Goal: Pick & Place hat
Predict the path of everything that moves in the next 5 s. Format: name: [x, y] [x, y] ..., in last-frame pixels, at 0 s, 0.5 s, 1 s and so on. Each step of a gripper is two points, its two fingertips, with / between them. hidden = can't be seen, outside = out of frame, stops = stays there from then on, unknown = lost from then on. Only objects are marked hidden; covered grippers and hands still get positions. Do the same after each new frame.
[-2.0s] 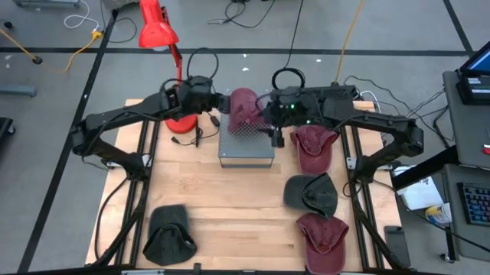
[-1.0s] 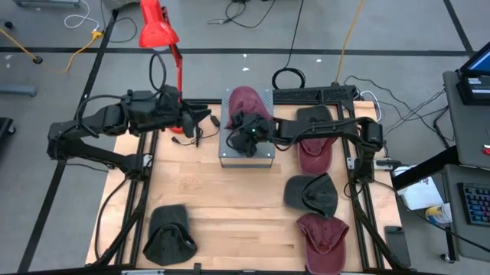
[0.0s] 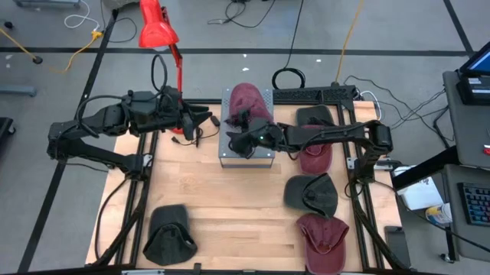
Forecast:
maroon cap: [314, 148] [314, 148] [314, 148] [314, 148] [314, 148] [314, 148] [314, 148] [311, 143] [299, 131] [300, 105] [310, 88]
black cap: [316, 125] [316, 125] [316, 125] [316, 125] [316, 125] [316, 125] [316, 125] [314, 124] [308, 125] stops
robot's left gripper: [208, 109]/[211, 113] [209, 111]/[212, 115] [210, 115]/[212, 119] [210, 116]/[212, 120] [211, 119]/[213, 124] [211, 122]/[213, 126] [211, 122]/[213, 126] [211, 121]/[213, 126] [212, 121]/[213, 127] [212, 118]/[213, 124] [213, 113]/[212, 118]
robot's right gripper: [227, 131]/[226, 120] [249, 125]/[254, 113] [265, 127]/[276, 117] [279, 144]/[291, 138] [288, 156]/[299, 153] [296, 163]/[306, 162] [301, 164]/[308, 162] [305, 161]/[305, 161] [303, 150]/[304, 150] [306, 129]/[306, 129] [325, 119]/[325, 119]

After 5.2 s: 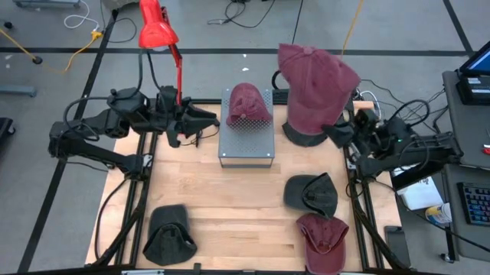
maroon cap: [315, 86] [288, 95] [256, 101] [235, 107] [236, 108] [238, 108] [225, 97] [213, 86] [221, 92] [230, 98] [235, 103]
robot's left gripper: [216, 116]/[215, 121] [230, 127]/[227, 133] [229, 128]/[218, 142] [226, 135]/[214, 147] [221, 138]/[217, 142] [215, 142]/[215, 142] [208, 131]/[208, 131] [209, 120]/[209, 120] [203, 114]/[203, 114] [203, 120]/[204, 120] [206, 123]/[207, 123]
robot's right gripper: [321, 124]/[321, 124] [298, 137]/[298, 137] [271, 142]/[271, 142] [257, 142]/[257, 141] [257, 140]/[256, 139] [254, 143]/[251, 139] [257, 156]/[250, 146] [273, 141]/[265, 136] [275, 112]/[267, 118] stops

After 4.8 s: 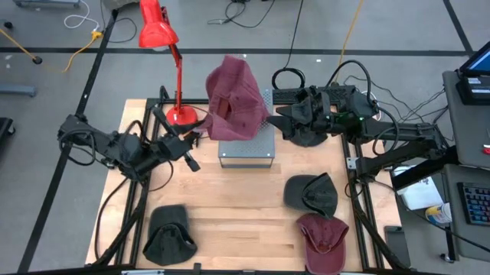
maroon cap: [235, 102] [235, 105] [244, 111] [242, 107] [242, 109] [243, 110] [253, 108] [280, 106] [278, 117] [268, 119] [258, 102]
robot's left gripper: [206, 122]/[206, 122] [207, 124]/[207, 124] [214, 128]/[215, 128] [214, 127]/[214, 127] [214, 129]/[214, 130] [214, 132]/[215, 134] [212, 147]/[212, 148] [210, 154]/[212, 160] [201, 143]/[203, 156] [195, 137]/[197, 151] [195, 137]/[197, 151]
robot's right gripper: [277, 108]/[268, 116] [277, 111]/[268, 118] [275, 114]/[266, 120] [274, 114]/[267, 119] [271, 116]/[267, 118] [270, 118]/[270, 118] [285, 105]/[285, 105] [295, 99]/[295, 99] [287, 112]/[287, 112] [280, 123]/[280, 123] [267, 79]/[267, 79]

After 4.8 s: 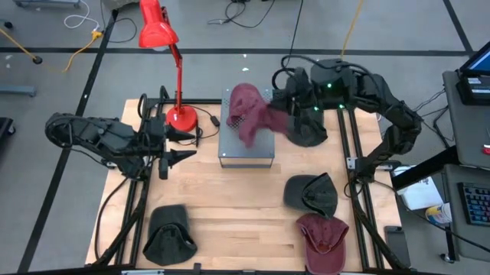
maroon cap: [262, 120] [252, 74] [242, 81] [242, 88] [243, 94] [243, 100] [244, 106] stops
robot's right gripper: [268, 104]/[268, 104] [265, 52]/[265, 52] [253, 58]/[253, 58] [249, 66]/[249, 66] [248, 83]/[248, 83] [248, 100]/[248, 100] [247, 110]/[247, 110] [245, 111]/[246, 105] [247, 121]/[252, 110] [261, 155]/[269, 146] [271, 178]/[280, 174]

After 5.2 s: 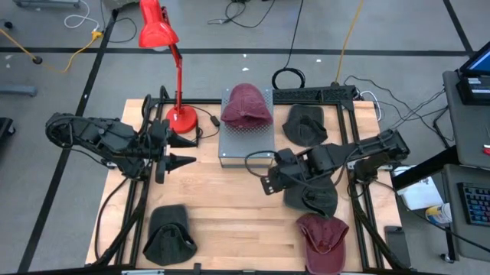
maroon cap: [323, 242] [323, 242] [323, 242] [323, 242] [323, 242] [321, 241] [316, 238] [310, 236] [297, 226] [277, 205] [263, 173]
black cap: [312, 195] [312, 195] [312, 195] [312, 195] [312, 195] [309, 194] [302, 193] [295, 192] stops
robot's right gripper: [273, 185]/[283, 182] [282, 218]/[292, 215] [298, 248]/[308, 245] [300, 250]/[310, 248] [300, 247]/[310, 245] [302, 246]/[310, 244] [308, 248]/[309, 247] [309, 240]/[309, 240] [304, 234]/[304, 234] [288, 210]/[288, 210] [269, 182]/[269, 181]

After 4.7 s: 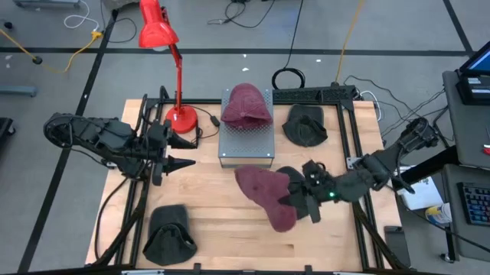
maroon cap: [268, 194] [259, 158] [254, 125] [265, 105] [278, 98] [271, 99] [264, 104] [260, 104] [257, 103] [245, 105] [222, 110]
robot's left gripper: [197, 147]/[196, 162] [202, 148]/[201, 164] [205, 146]/[202, 162] [210, 137]/[206, 150] [221, 129]/[217, 138] [238, 127]/[233, 136] [238, 132]/[232, 140] [235, 137]/[234, 138] [234, 141]/[234, 141] [212, 132]/[212, 132] [189, 134]/[189, 134]
robot's right gripper: [279, 201]/[279, 200] [266, 167]/[266, 167] [264, 147]/[264, 146] [274, 133]/[274, 133] [288, 132]/[288, 131] [281, 131]/[281, 130] [275, 134]/[275, 134] [274, 135]/[274, 134] [271, 141]/[271, 132] [262, 159]/[260, 143] [260, 162]/[257, 149]

